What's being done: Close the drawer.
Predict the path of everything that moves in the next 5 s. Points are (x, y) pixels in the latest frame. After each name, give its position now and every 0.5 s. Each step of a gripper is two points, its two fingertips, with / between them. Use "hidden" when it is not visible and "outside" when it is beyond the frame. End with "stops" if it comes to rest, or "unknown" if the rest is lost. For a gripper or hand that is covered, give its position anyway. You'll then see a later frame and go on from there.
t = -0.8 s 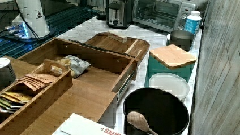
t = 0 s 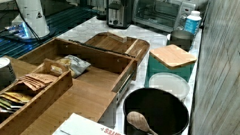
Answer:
wooden drawer with black handle: (80, 68) (80, 68) (80, 68) (80, 68) (80, 68) (80, 68) (68, 79) (53, 93) (44, 102) stops
black robot gripper: outside outside (118, 29)/(121, 29) (114, 36)/(117, 37) (108, 45)/(111, 46) (105, 50)/(108, 51) (95, 61)/(98, 62) (82, 73)/(85, 74) (74, 81)/(77, 82) stops

